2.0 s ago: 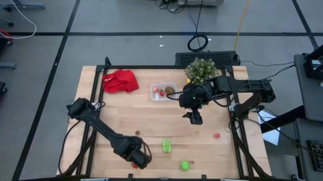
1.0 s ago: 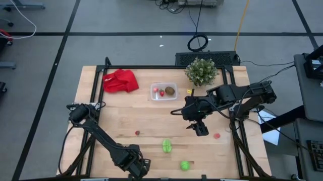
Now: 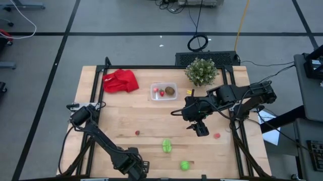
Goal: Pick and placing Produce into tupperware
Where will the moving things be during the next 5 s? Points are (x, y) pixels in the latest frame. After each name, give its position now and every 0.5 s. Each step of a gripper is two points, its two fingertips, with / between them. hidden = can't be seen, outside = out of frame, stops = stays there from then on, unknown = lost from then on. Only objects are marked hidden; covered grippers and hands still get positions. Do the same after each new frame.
red strawberry: hidden hidden hidden hidden hidden hidden hidden hidden hidden (138, 101) (147, 94)
robot's left gripper: (131, 168)/(139, 169) (131, 168)/(139, 169) (132, 168)/(140, 169) (132, 164)/(140, 165) (131, 165)/(139, 166) (133, 166)/(138, 167) (134, 165)/(139, 166) (131, 149)/(136, 150) (134, 120)/(139, 121) (136, 100)/(141, 102) (141, 89)/(145, 90)

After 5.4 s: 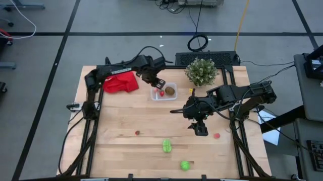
red strawberry: (154, 88) (155, 89) (156, 91) (157, 92) (158, 93) (158, 94) (156, 94) (156, 95) (156, 95) (155, 96) hidden
robot's left gripper: (151, 83)/(155, 86) (153, 85)/(157, 88) (156, 87)/(159, 89) (156, 90)/(160, 93) (157, 91)/(160, 94) (156, 92)/(160, 95) (155, 92)/(158, 95) (154, 91)/(158, 95) (154, 91)/(158, 95) (151, 86)/(155, 90) (144, 105)/(148, 110)
robot's right gripper: (188, 128)/(187, 119) (187, 128)/(185, 118) (183, 122)/(181, 113) stops

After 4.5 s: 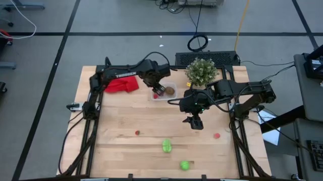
robot's left gripper: (151, 86)/(155, 90) (144, 105)/(148, 110) (139, 122)/(143, 128) (135, 134)/(136, 139) (134, 131)/(136, 136) (130, 132)/(131, 137) (133, 129)/(134, 134) (134, 130)/(134, 135) stops
robot's right gripper: (183, 122)/(181, 112) (183, 122)/(182, 112) (184, 122)/(182, 112) (182, 122)/(181, 112) (177, 122)/(177, 112) (174, 121)/(174, 112) stops

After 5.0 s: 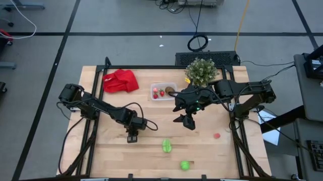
robot's left gripper: (136, 130)/(136, 135) (138, 131)/(138, 135) (138, 131)/(138, 135) (137, 131)/(138, 135) (137, 131)/(138, 134) (138, 131)/(138, 134) (138, 130)/(138, 133) (137, 130)/(137, 133) (140, 125)/(140, 128) (147, 102)/(148, 105) (149, 90)/(150, 92)

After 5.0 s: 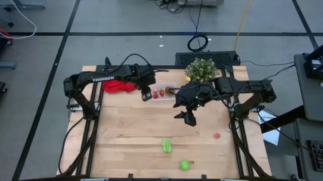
robot's left gripper: (149, 90)/(150, 92) (157, 92)/(158, 94) (158, 89)/(159, 92) (159, 86)/(160, 88) (157, 86)/(158, 88) (157, 87)/(158, 89) (158, 87)/(159, 90) (158, 86)/(159, 90) (157, 84)/(159, 89) (150, 108)/(151, 113) (146, 131)/(148, 137)
robot's right gripper: (174, 118)/(174, 108) (176, 107)/(175, 98) (176, 107)/(176, 98) (176, 107)/(176, 98) (176, 107)/(176, 98) (177, 107)/(176, 98) (177, 107)/(176, 98) (177, 107)/(176, 98) (177, 107)/(176, 98) (179, 108)/(179, 99) (179, 113)/(180, 105)

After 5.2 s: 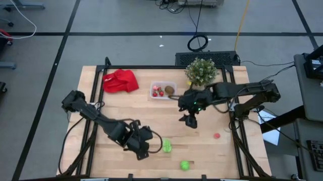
robot's left gripper: (147, 138)/(148, 144) (134, 135)/(136, 141) (117, 129)/(119, 134) (109, 129)/(110, 135) (107, 135)/(108, 140) stops
robot's right gripper: (179, 120)/(179, 112) (173, 140)/(173, 134) (172, 147)/(171, 139) (158, 149)/(159, 141) (163, 142)/(167, 135) (162, 145)/(165, 138) (162, 144)/(166, 139) (163, 147)/(168, 144) stops

